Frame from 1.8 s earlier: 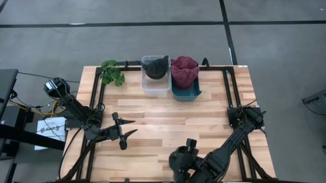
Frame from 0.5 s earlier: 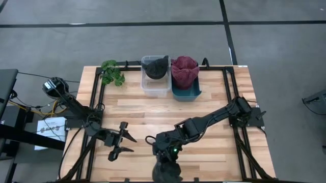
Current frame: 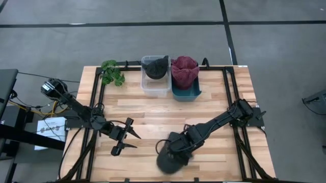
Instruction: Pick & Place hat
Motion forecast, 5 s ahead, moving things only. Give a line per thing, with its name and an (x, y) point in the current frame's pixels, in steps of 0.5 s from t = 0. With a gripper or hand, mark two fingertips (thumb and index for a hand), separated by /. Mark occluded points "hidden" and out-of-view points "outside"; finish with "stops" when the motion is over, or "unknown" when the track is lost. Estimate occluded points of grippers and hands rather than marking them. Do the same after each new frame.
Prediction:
dark grey hat: (171, 158) (172, 146) (159, 143) (150, 141) (150, 140) (149, 141) (145, 144) (138, 150) (136, 152) (146, 153) (156, 154)
robot's left gripper: (141, 140)/(137, 148) (144, 133)/(142, 141) (147, 129)/(143, 136) (146, 132)/(142, 139) (147, 132)/(144, 136) (146, 132)/(146, 132) (144, 136)/(144, 136) (131, 141)/(131, 141) (129, 141)/(129, 141) (132, 138)/(131, 139) (138, 136)/(133, 143)
robot's right gripper: (182, 147)/(182, 147) (180, 135)/(180, 135) (166, 133)/(166, 133) (159, 134)/(159, 134) (157, 132)/(157, 132) (155, 134)/(155, 133) (160, 144)/(159, 137) (159, 145)/(159, 138) (155, 150)/(154, 144) (156, 149)/(156, 149) (155, 147)/(155, 147)

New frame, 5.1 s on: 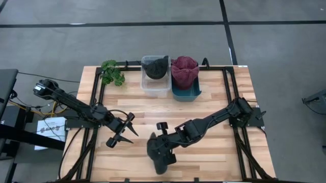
dark grey hat: (158, 154) (152, 157) (153, 159) (153, 156) (153, 156) (153, 157) (154, 157) (155, 157) (155, 156) (155, 152) (155, 145)
robot's left gripper: (138, 137)/(133, 143) (142, 133)/(139, 138) (146, 136)/(142, 141) (141, 147)/(136, 151) (137, 152)/(132, 156) (141, 148)/(137, 152) (139, 150)/(139, 150) (137, 152)/(137, 152) (137, 152)/(136, 152) (138, 151)/(138, 151) (144, 145)/(144, 145)
robot's right gripper: (155, 146)/(155, 146) (154, 155)/(154, 155) (153, 153)/(153, 153) (154, 150)/(154, 150) (155, 150)/(155, 150) (154, 150)/(154, 150) (153, 151)/(153, 151) (154, 154)/(153, 150) (161, 156)/(160, 148) (169, 134)/(169, 128) (182, 123)/(183, 118)

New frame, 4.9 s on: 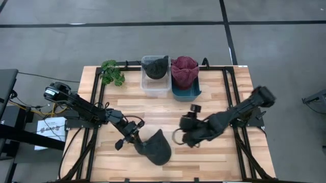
dark grey hat: (155, 148) (158, 131) (154, 108) (155, 86) (153, 71) (152, 67) (153, 66) (154, 72) (154, 73) (154, 76) (155, 77)
hand on the left: outside outside outside outside outside outside (134, 177)/(132, 170) (135, 181)/(131, 176) (126, 182)/(122, 179) (127, 182)/(124, 180) (130, 178)/(125, 173)
robot's left gripper: (142, 147)/(142, 147) (150, 131)/(149, 132) (150, 102)/(150, 102) (151, 78)/(151, 78) (149, 62)/(148, 62) (151, 61)/(151, 61) (149, 58)/(149, 58) (153, 64)/(153, 64) (153, 70)/(153, 70) (156, 78)/(156, 78) (158, 70)/(158, 70)
robot's right gripper: (181, 122)/(182, 116) (184, 123)/(185, 117) (181, 119)/(183, 114) (175, 118)/(176, 113) stops

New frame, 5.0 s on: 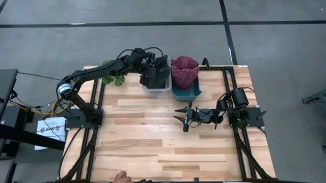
hand on the left: (130, 178)/(125, 173) (129, 179)/(120, 173) (123, 180)/(117, 176) (121, 182)/(118, 179) outside outside outside outside outside outside outside
robot's left gripper: (158, 70)/(158, 70) (155, 64)/(155, 64) (155, 64)/(155, 64) (156, 69)/(156, 72) (152, 65)/(152, 70) (146, 63)/(147, 68) (147, 93)/(147, 99) (134, 109)/(134, 114) (127, 113)/(127, 118) (124, 115)/(124, 120) (125, 116)/(125, 120)
robot's right gripper: (173, 116)/(174, 111) (173, 116)/(174, 111) (173, 118)/(174, 113) (173, 118)/(174, 113) (173, 119)/(174, 114) (173, 119)/(174, 114) (173, 118)/(174, 113) (176, 118)/(176, 113) (205, 124)/(203, 118) (212, 128)/(210, 121) (208, 124)/(208, 118)

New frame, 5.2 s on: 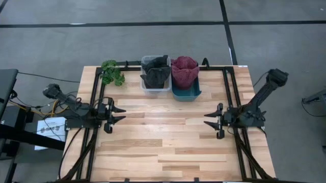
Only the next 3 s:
robot's left gripper: (126, 112)/(126, 116) (130, 105)/(129, 110) (131, 100)/(131, 104) stops
robot's right gripper: (204, 122)/(204, 116) (196, 112)/(195, 107) (195, 108)/(195, 104) stops

